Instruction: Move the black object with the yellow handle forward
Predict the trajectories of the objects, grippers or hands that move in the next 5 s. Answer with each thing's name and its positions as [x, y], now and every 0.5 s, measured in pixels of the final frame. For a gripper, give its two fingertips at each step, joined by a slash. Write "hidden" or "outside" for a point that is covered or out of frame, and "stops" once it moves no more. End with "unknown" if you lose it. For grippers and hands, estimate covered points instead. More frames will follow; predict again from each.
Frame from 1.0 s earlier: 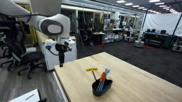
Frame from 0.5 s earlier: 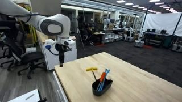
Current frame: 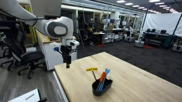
gripper: [68, 68]/[65, 63] [82, 67]/[75, 64] [86, 66]/[78, 64] [88, 65]/[79, 64] [92, 63]/[84, 63] [94, 67]/[86, 68] [97, 69]/[89, 70] [95, 70]/[89, 72] [94, 71]/[92, 72] [94, 72]/[93, 72] [92, 73]/[91, 73]

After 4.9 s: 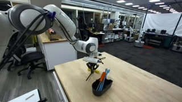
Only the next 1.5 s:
black hex key with yellow T-handle: [91, 74] [88, 75] [84, 77] [83, 78]
gripper: [93, 73]/[92, 73] [90, 75]/[89, 75] [85, 78]/[84, 77] [86, 73]/[83, 70]

